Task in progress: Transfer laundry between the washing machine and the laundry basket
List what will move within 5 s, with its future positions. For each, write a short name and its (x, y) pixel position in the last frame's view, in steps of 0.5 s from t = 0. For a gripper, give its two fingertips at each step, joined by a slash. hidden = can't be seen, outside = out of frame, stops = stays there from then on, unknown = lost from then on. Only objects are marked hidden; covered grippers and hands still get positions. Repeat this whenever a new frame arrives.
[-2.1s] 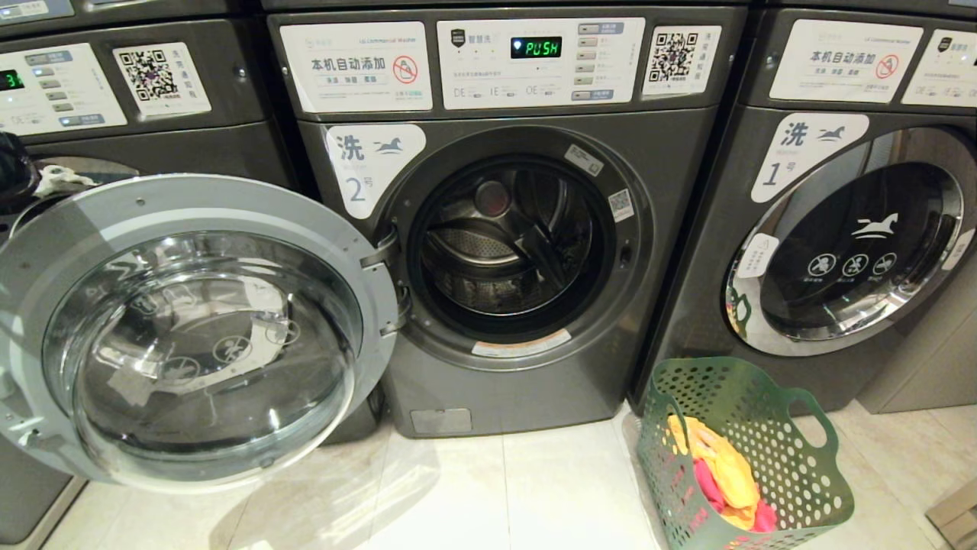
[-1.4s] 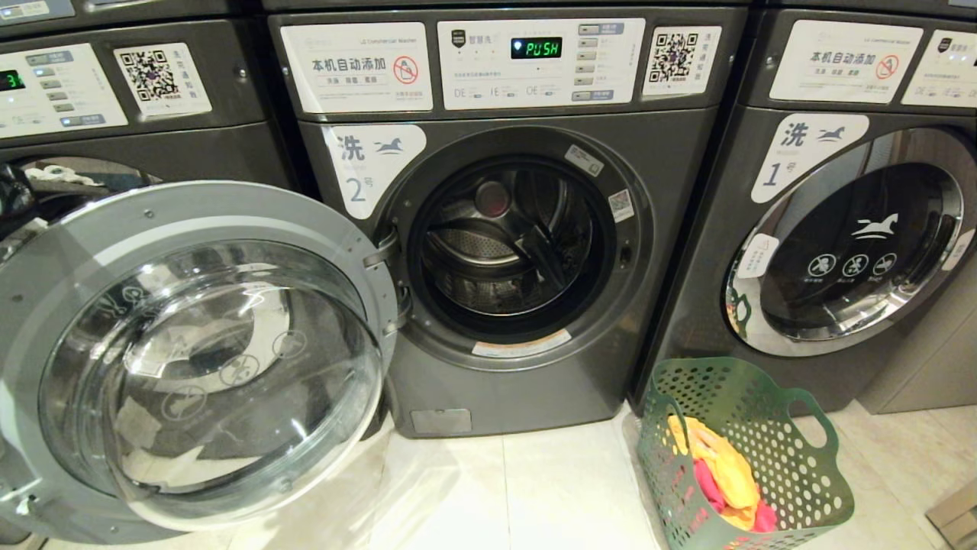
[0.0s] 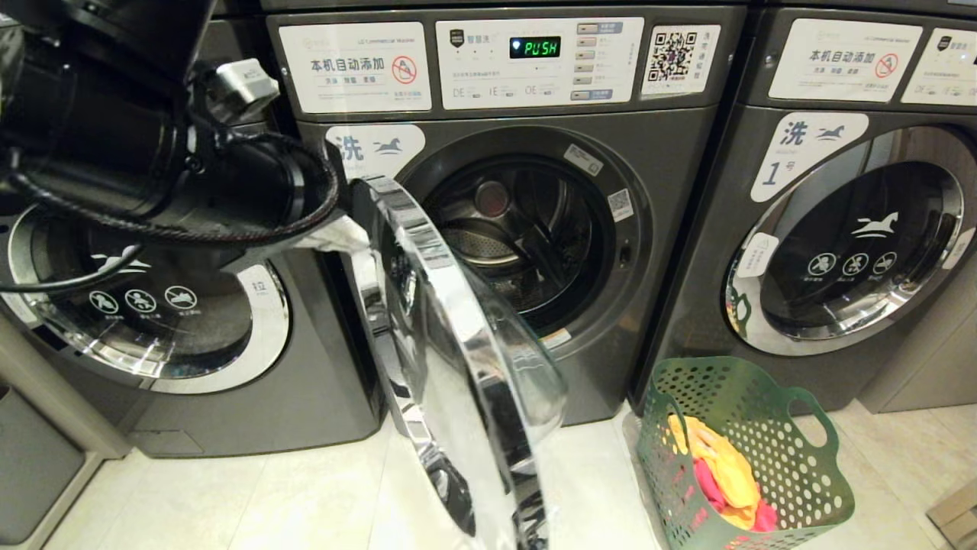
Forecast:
round glass washing machine door: (453, 374) (509, 321) (524, 288) (525, 277) (526, 277) (526, 272) (524, 263) (520, 254) stops
left gripper: (368, 241)/(363, 252) (359, 212)/(352, 223) (264, 184)/(255, 195) (122, 163)/(110, 177) outside outside outside outside outside outside outside
right gripper: outside outside outside (746, 385)/(750, 377) (683, 350)/(686, 342) (653, 334)/(656, 326) (639, 314)/(642, 306) (634, 292)/(637, 284) (635, 283)/(638, 277) stops

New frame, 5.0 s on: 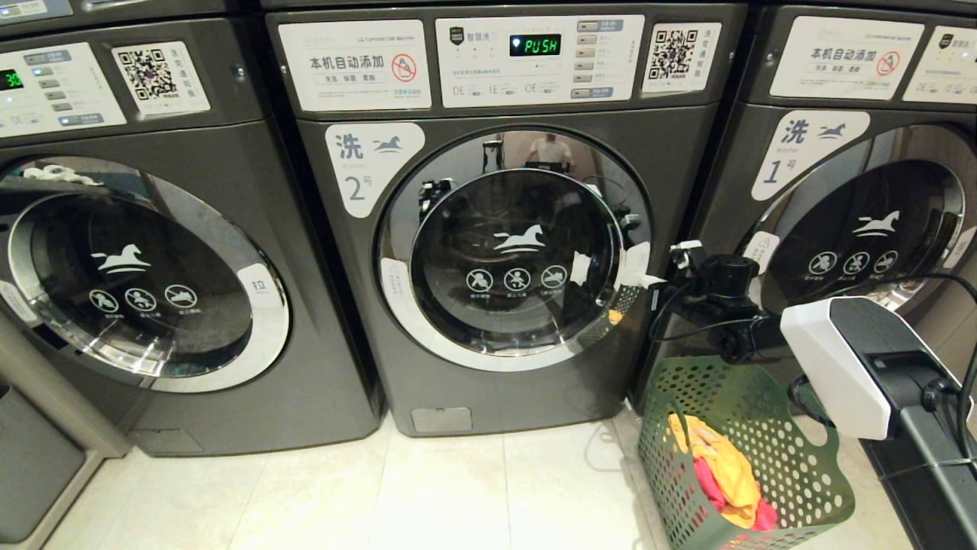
round glass washing machine door: (514, 251) (514, 251) (514, 251) (514, 251) (514, 251) (514, 251) (514, 251) (516, 262) (516, 277) stops
right gripper: (635, 281)/(638, 275) (634, 279)/(637, 272) (633, 278)/(637, 272) (641, 278)/(644, 272) (650, 282)/(653, 276) (666, 296)/(669, 290) (695, 319)/(698, 312) (705, 333)/(708, 324) (691, 333)/(694, 324) (662, 334)/(665, 327) (648, 318)/(651, 310)

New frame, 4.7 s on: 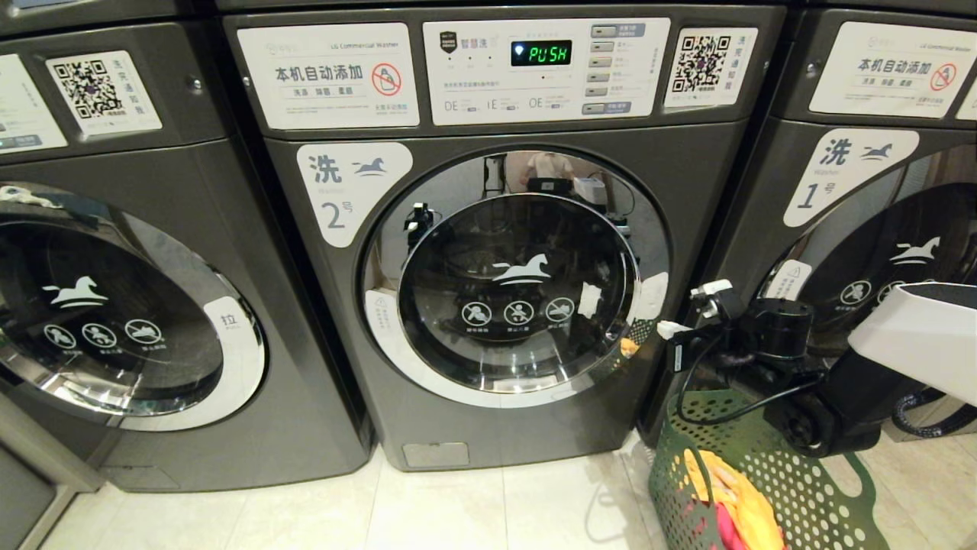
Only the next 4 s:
right gripper: (656, 328)/(659, 321) (643, 312)/(646, 304) (632, 297)/(635, 289) (721, 327)/(724, 318) (827, 365)/(832, 354) outside outside outside outside

